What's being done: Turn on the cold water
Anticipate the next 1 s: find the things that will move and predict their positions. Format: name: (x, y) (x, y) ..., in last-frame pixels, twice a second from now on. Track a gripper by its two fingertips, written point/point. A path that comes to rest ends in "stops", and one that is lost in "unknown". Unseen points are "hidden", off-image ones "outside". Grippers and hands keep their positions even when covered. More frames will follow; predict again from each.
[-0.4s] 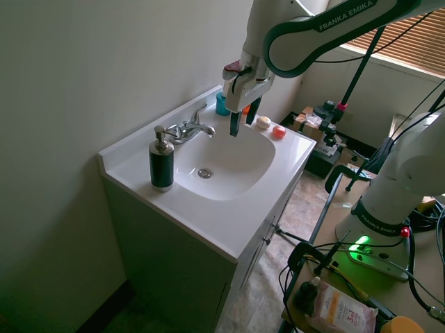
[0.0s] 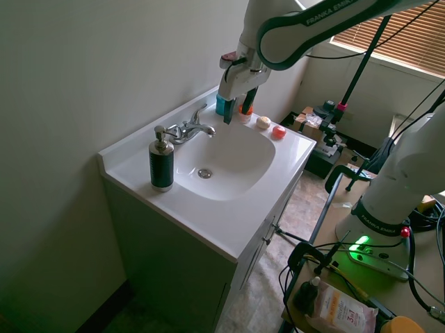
robot gripper: (227, 123)/(243, 114) (208, 107)/(227, 99) (200, 103)/(218, 96)

